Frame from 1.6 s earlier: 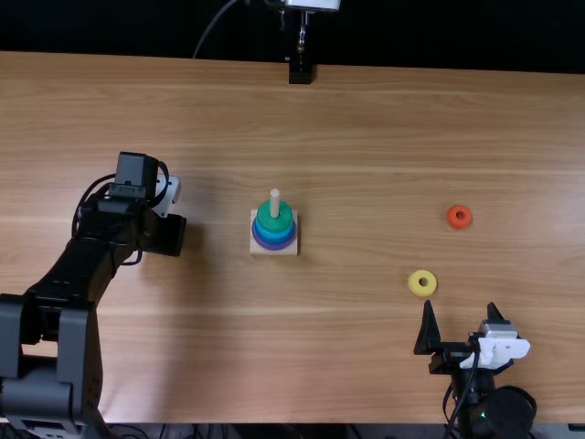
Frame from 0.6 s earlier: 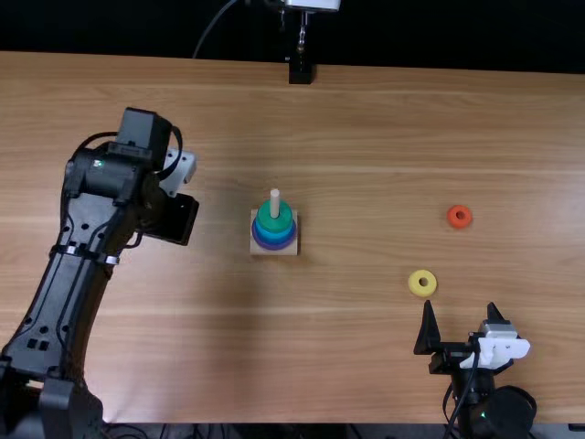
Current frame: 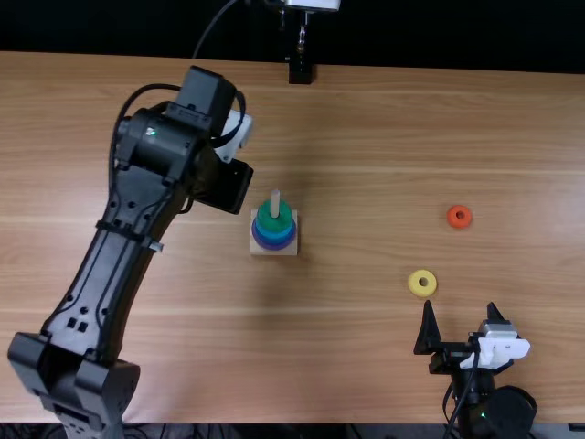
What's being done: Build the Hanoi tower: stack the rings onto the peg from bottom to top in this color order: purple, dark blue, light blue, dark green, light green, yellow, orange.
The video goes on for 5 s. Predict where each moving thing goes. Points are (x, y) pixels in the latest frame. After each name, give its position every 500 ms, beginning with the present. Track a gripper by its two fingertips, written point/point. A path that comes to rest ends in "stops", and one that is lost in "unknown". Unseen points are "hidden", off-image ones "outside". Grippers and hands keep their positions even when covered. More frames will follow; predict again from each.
robot's left gripper: (207, 182)/(241, 193) (243, 173)/(277, 184) (255, 181)/(288, 192) (265, 186)/(298, 198) (265, 185)/(298, 197) (262, 184)/(295, 196) (255, 181)/(288, 192) (255, 181)/(288, 192) (255, 181)/(288, 192) (260, 184)/(293, 195) (263, 185)/(295, 197)

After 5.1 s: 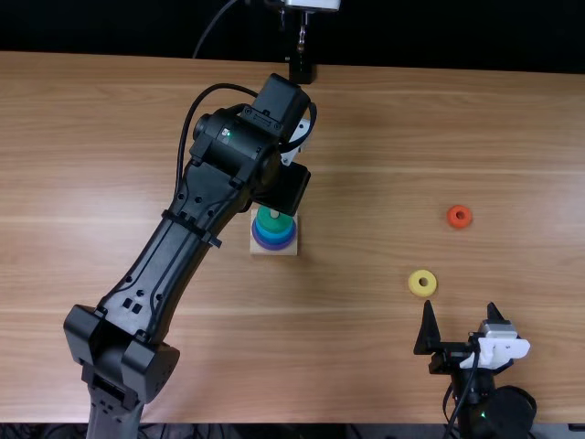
robot's left gripper: (263, 185)/(295, 196) (260, 186)/(293, 198) (248, 182)/(291, 195) (212, 161)/(266, 172) (122, 177)/(186, 187) (87, 265)/(152, 267) (90, 298)/(151, 297) (89, 299)/(150, 299) (96, 305)/(156, 307) stops

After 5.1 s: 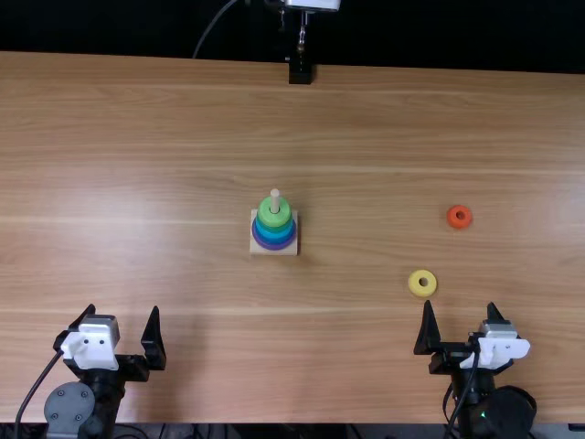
robot's right gripper: (427, 302)/(487, 303) (427, 302)/(487, 303) (437, 293)/(501, 294) (453, 225)/(521, 227) (418, 251)/(473, 253) (395, 264)/(447, 266) (398, 269)/(450, 272) (398, 283)/(450, 289) (405, 284)/(443, 287) (401, 266)/(428, 268) (348, 220)/(379, 213)

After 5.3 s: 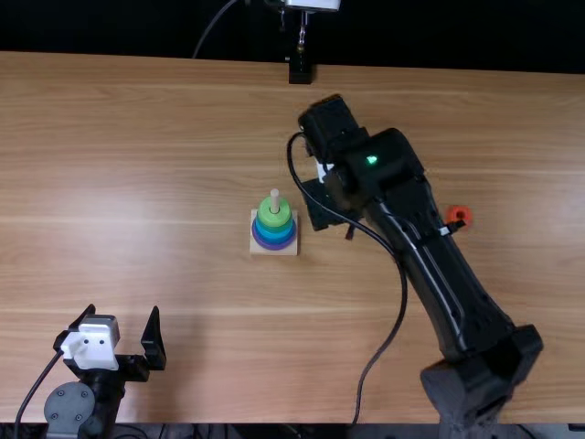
robot's right gripper: (313, 209)/(343, 198) (276, 187)/(307, 175) (262, 192)/(292, 179) (260, 195)/(289, 182) (256, 199)/(285, 186) (256, 211)/(293, 193) (226, 165)/(277, 144) (350, 92)/(411, 91) (433, 142)/(490, 153) (443, 182)/(495, 194) (436, 199)/(486, 210)

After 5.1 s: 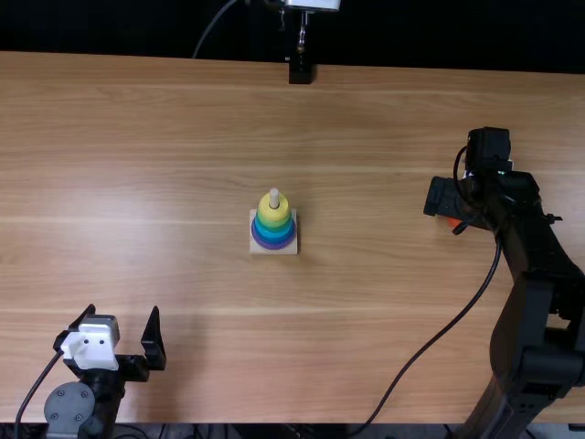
orange ring: (459, 217) hidden hidden (423, 216) (366, 190) hidden hidden hidden hidden hidden hidden
robot's right gripper: (435, 199)/(486, 210) (434, 203)/(483, 214) (442, 209)/(465, 213) (422, 206)/(446, 209) (324, 173)/(352, 164) (272, 194)/(297, 180) (256, 195)/(281, 181) (253, 195)/(277, 181) (252, 194)/(277, 180) (257, 191)/(281, 178) (262, 188)/(286, 175)

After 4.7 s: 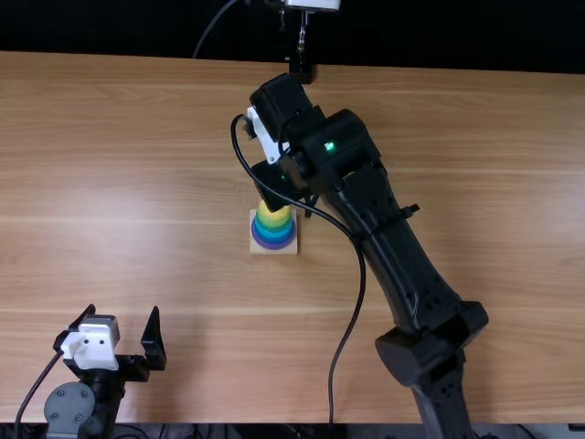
robot's right gripper: (261, 188)/(286, 175) (259, 184)/(284, 171) (257, 185)/(281, 172) (259, 187)/(283, 175) (258, 188)/(283, 175) (261, 195)/(288, 180) (261, 197)/(306, 173) (354, 156)/(420, 142) (463, 240)/(536, 241) (438, 294)/(503, 294) (426, 302)/(486, 302)

